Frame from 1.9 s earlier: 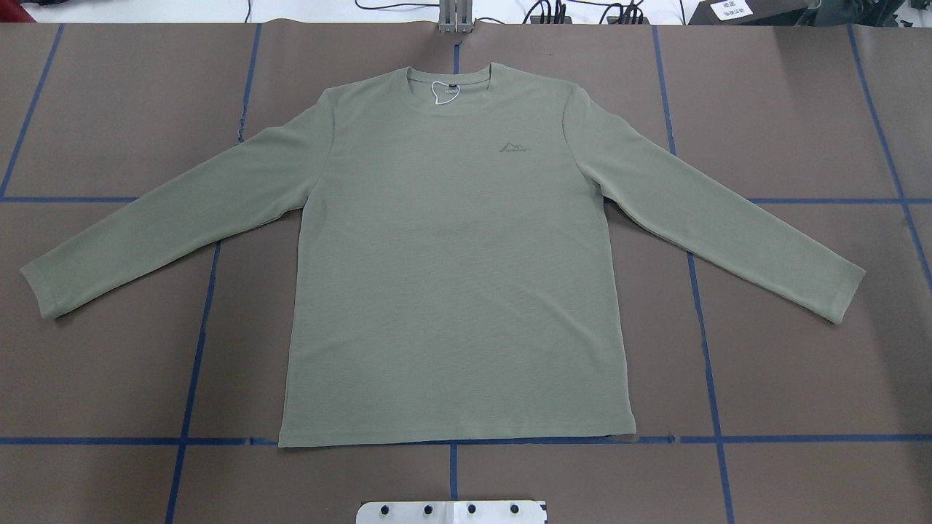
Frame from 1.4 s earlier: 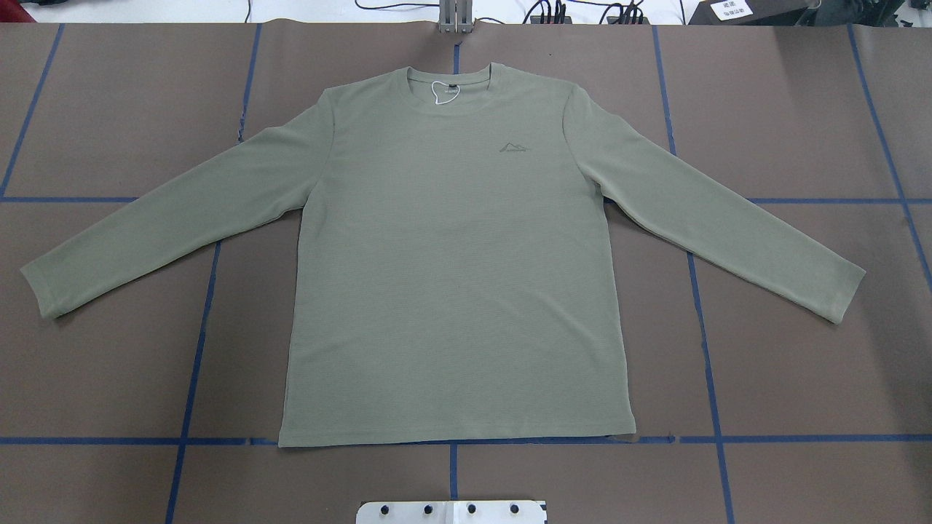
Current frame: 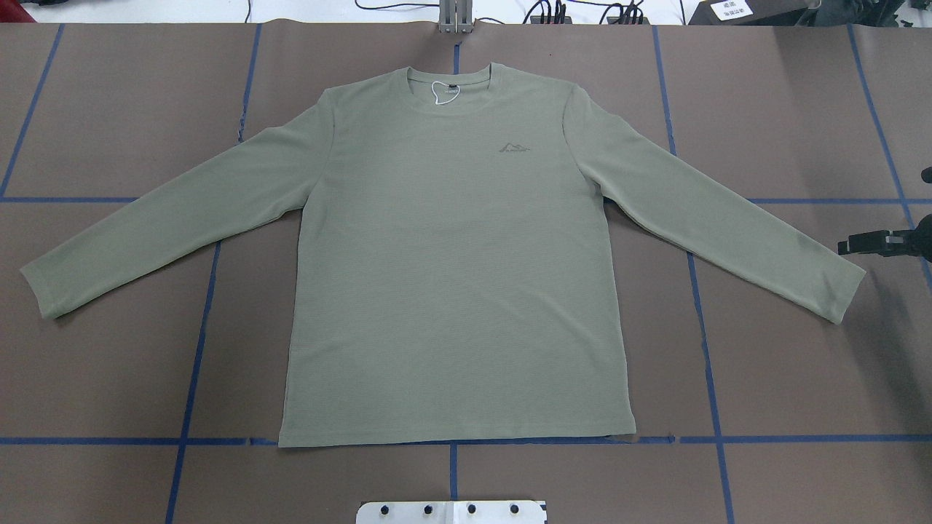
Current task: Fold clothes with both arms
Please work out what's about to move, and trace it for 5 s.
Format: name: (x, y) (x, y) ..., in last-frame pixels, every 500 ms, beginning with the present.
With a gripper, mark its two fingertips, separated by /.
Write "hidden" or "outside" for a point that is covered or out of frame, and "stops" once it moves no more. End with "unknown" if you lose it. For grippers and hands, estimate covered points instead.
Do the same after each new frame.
green long-sleeve shirt: (451, 253) (451, 253) (451, 253) (451, 253) (451, 253) (450, 253) (447, 251) (439, 252) (430, 254) (421, 256) (419, 257)
robot's right gripper: (840, 248)/(882, 249) (836, 259)/(876, 260) (833, 265)/(869, 266) (835, 268)/(861, 268) (843, 269)/(844, 269) (829, 253)/(831, 253) (792, 195)/(794, 195) (721, 102)/(722, 102) (554, 43)/(556, 43) (389, 78)/(391, 78) (339, 117)/(340, 117)

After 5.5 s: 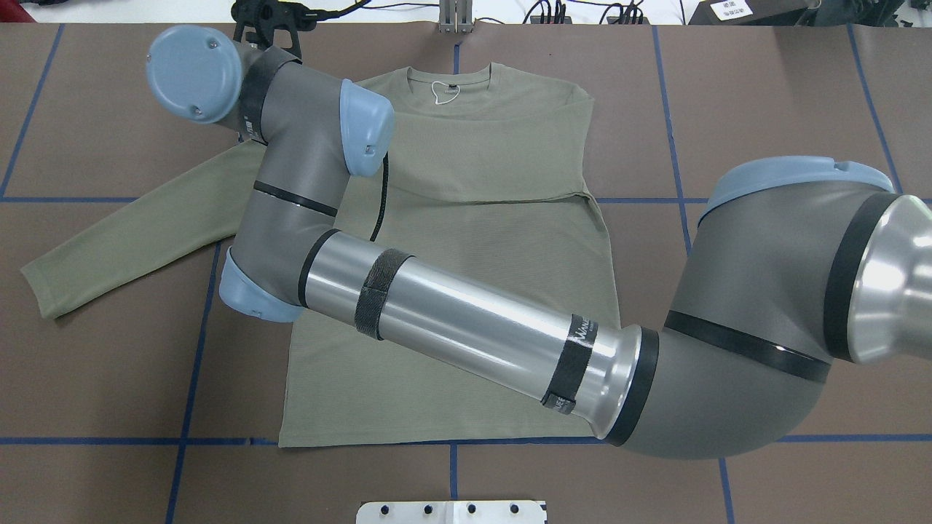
robot's left gripper: outside outside outside outside outside outside/(13, 280) (15, 300)/(59, 308) (40, 305)/(71, 314) (44, 308)/(65, 315) (49, 310)/(61, 314) (63, 306)/(64, 306)
robot's right gripper: (317, 108)/(320, 109) (290, 99)/(324, 103) (319, 80)/(381, 82) (467, 65)/(529, 61) (665, 81)/(722, 65) (762, 117)/(817, 98) (769, 121)/(824, 102) stops

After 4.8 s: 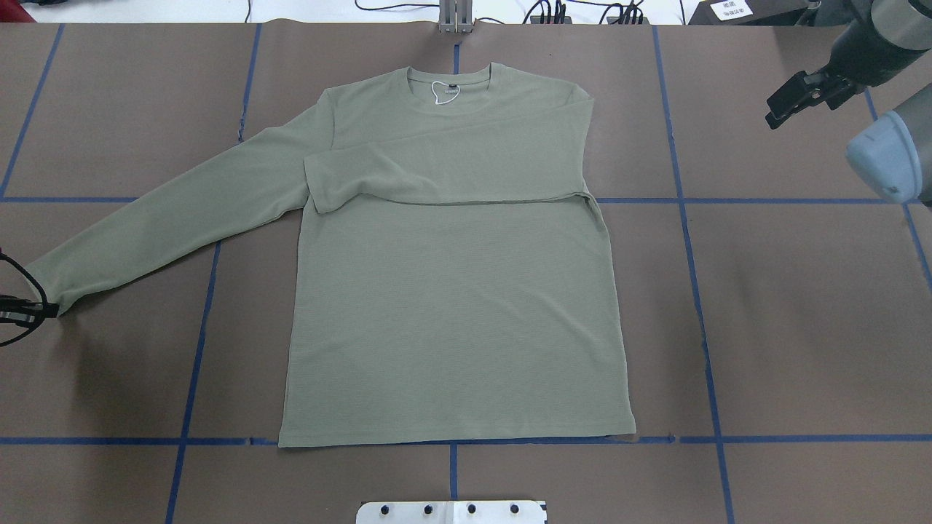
green long-sleeve shirt: (419, 258) (427, 256) (435, 255) (443, 255) (450, 257) stops
robot's left gripper: (58, 310)/(58, 310) (81, 278)/(82, 278) (161, 175)/(162, 175) (277, 87)/(278, 87) (439, 67)/(440, 66) (528, 129)/(529, 130) (563, 178)/(566, 178) (531, 178)/(583, 184) (434, 166)/(489, 174) (320, 163)/(372, 179) (277, 152)/(324, 175)
robot's right gripper: (771, 123)/(826, 105) (779, 122)/(835, 104) (833, 123)/(890, 106) (856, 127)/(914, 110) (858, 127)/(916, 110) (859, 130)/(917, 112) (861, 133)/(919, 116) (849, 131)/(906, 115) (742, 126)/(800, 118) (605, 150)/(665, 146) (507, 167)/(560, 159)

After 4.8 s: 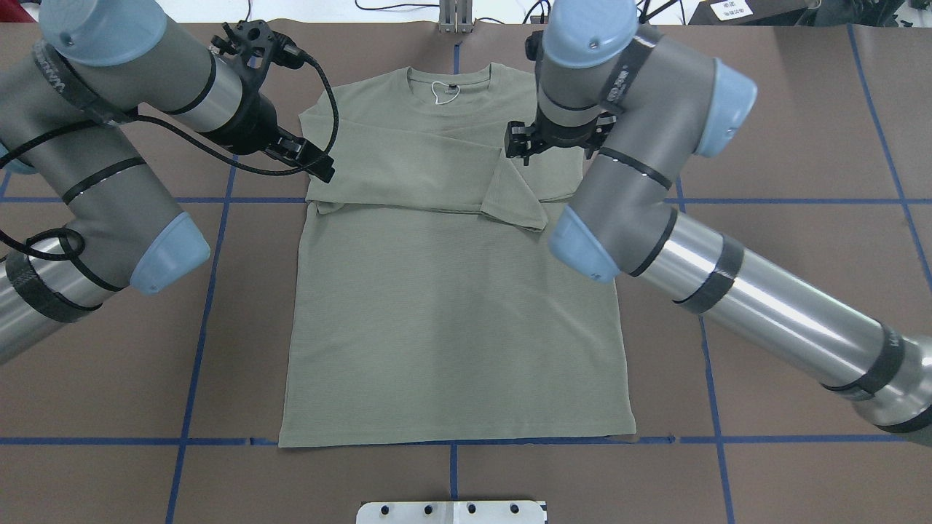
robot's right gripper: (526, 161)/(582, 155) (480, 182)/(525, 171) (471, 201)/(507, 191) (473, 206)/(502, 198) (476, 206)/(500, 199) (477, 209)/(498, 203) (488, 204)/(489, 204) (521, 177)/(521, 176) (563, 164)/(564, 163) (573, 158)/(574, 158) (543, 163)/(575, 153)

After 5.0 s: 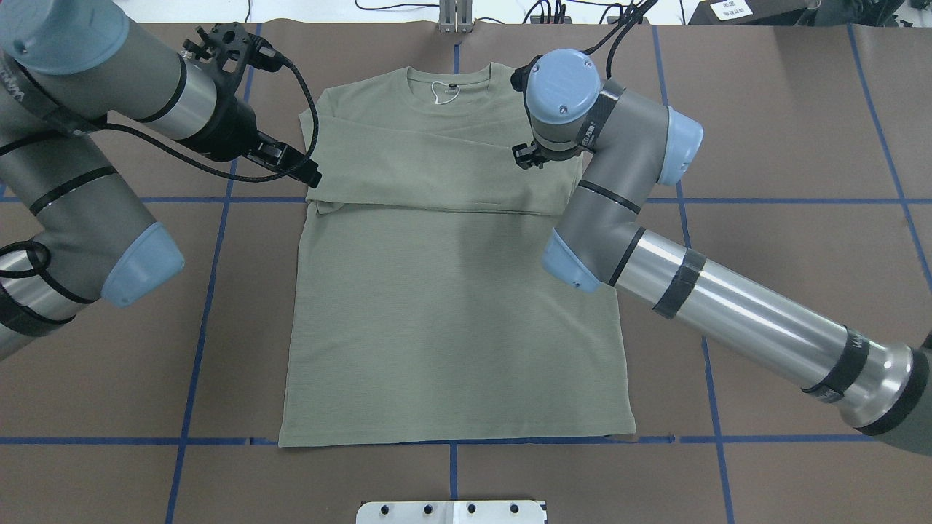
robot's left gripper: (270, 159)/(317, 180) (248, 205)/(302, 213) (246, 303)/(301, 304) (259, 415)/(311, 408) (269, 440)/(313, 432) (274, 442)/(312, 435) (278, 442)/(313, 437) (287, 442)/(317, 438) (293, 441)/(312, 438) (303, 436)/(305, 436) (308, 435)/(310, 435)
robot's right gripper: (544, 163)/(575, 152) (561, 223)/(615, 221) (586, 326)/(641, 335) (608, 381)/(662, 391) (613, 394)/(666, 403) (613, 396)/(666, 405) (614, 397)/(667, 406) (614, 397)/(667, 406) (614, 398)/(668, 406) (615, 400)/(668, 411) (621, 393)/(672, 412)

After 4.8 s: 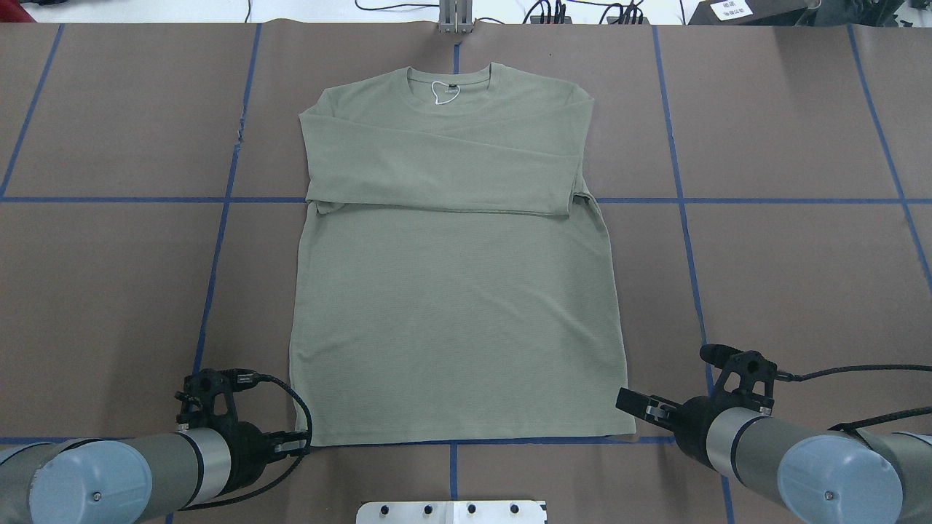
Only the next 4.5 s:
green long-sleeve shirt: (456, 259) (457, 259) (457, 259) (457, 259) (458, 264) (462, 307) (458, 346) (455, 298) (453, 263) (454, 257)
robot's left gripper: (307, 436)/(308, 435) (313, 434)/(315, 433) (316, 433)/(317, 433) (316, 433)/(317, 432) (315, 433)/(317, 433) (294, 471)/(296, 471) (238, 519)/(240, 519) (303, 365)/(305, 365) (287, 227)/(289, 227) (305, 189)/(307, 189)
robot's right gripper: (620, 396)/(673, 412) (609, 398)/(653, 417) (606, 408)/(641, 423) (611, 412)/(633, 421) (626, 419)/(627, 419) (649, 454)/(650, 454) (678, 481)/(680, 481) (620, 356)/(621, 356) (583, 232)/(584, 232) (568, 173)/(569, 174)

